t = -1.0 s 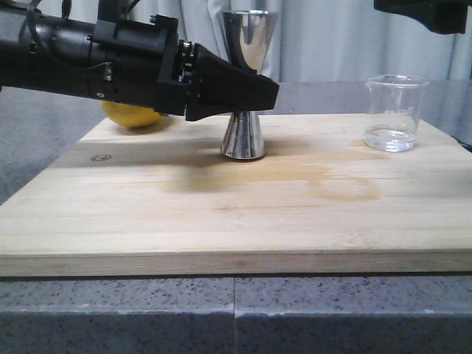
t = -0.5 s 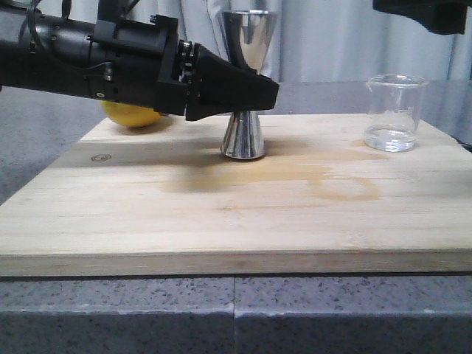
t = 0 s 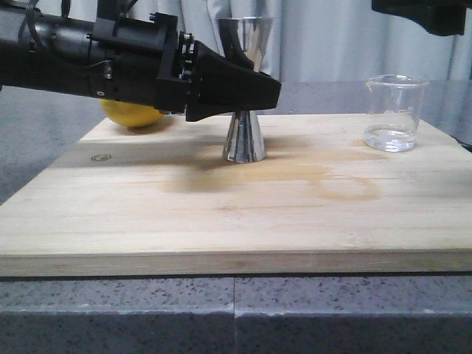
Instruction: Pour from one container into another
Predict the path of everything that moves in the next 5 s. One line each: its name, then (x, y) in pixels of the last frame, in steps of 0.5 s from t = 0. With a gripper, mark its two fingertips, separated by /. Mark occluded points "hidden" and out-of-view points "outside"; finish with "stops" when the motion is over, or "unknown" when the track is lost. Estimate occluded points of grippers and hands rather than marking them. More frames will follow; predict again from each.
robot's left gripper: (272, 88)/(279, 95) (270, 87)/(282, 95) (238, 84)/(249, 93) (136, 61)/(149, 66) outside outside stops

